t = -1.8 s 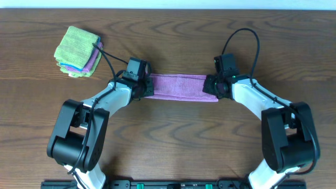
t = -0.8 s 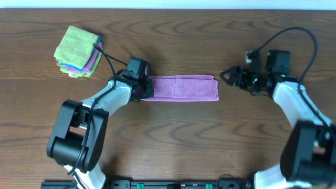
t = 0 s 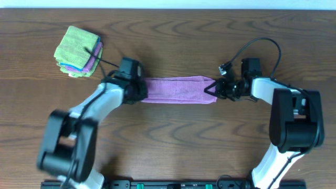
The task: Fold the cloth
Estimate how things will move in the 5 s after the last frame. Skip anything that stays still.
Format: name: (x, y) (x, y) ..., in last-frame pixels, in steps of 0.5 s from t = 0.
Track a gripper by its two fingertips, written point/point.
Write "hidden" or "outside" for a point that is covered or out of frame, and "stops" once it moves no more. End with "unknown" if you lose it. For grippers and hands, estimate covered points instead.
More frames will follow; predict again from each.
purple cloth: (178, 90) (213, 83) (218, 81) (215, 80) (212, 80) (212, 79) (199, 80) (187, 82) (176, 83) (161, 77) (114, 53)
robot's left gripper: (142, 93)/(142, 92) (116, 97)/(117, 97) (114, 107)/(115, 107) (114, 107)/(115, 107) (112, 100)/(125, 97) (161, 78)/(178, 76) (166, 82)/(181, 79) (160, 96)/(177, 90) (166, 94)/(176, 90) (155, 84)/(155, 84) (79, 33)/(79, 33)
robot's right gripper: (207, 90)/(207, 90) (241, 81)/(241, 81) (214, 84)/(214, 84) (216, 72)/(217, 73) (206, 66)/(206, 66) (244, 70)/(244, 70) (217, 77)/(217, 77) (205, 79)/(205, 79) (191, 83)/(191, 83) (210, 78)/(210, 78) (225, 72)/(225, 72)

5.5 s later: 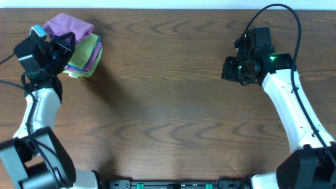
purple cloth: (68, 30) (72, 34) (74, 40) (74, 44) stops
robot's left gripper: (73, 35)/(73, 34) (76, 40)/(76, 40) (70, 57)/(75, 43) (67, 71)/(70, 53) (58, 92)/(68, 74) (97, 93)/(114, 85) (88, 95)/(108, 85) (59, 98)/(88, 88) (65, 110)/(92, 100) (73, 119)/(97, 110) (74, 117)/(100, 111)
robot's right gripper: (225, 72)/(225, 72) (225, 73)/(225, 73) (225, 74)/(225, 74) (219, 75)/(219, 75) (222, 83)/(225, 84) (226, 89)/(255, 90) stops

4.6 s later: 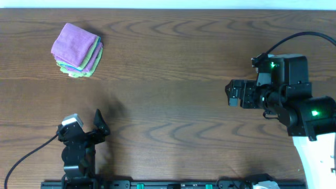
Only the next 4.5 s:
robot's right gripper: (227, 88)/(256, 90) (227, 88)/(256, 90) (227, 88)/(256, 90) (240, 84)/(273, 85) (247, 118)/(277, 122) (240, 125)/(267, 129) stops

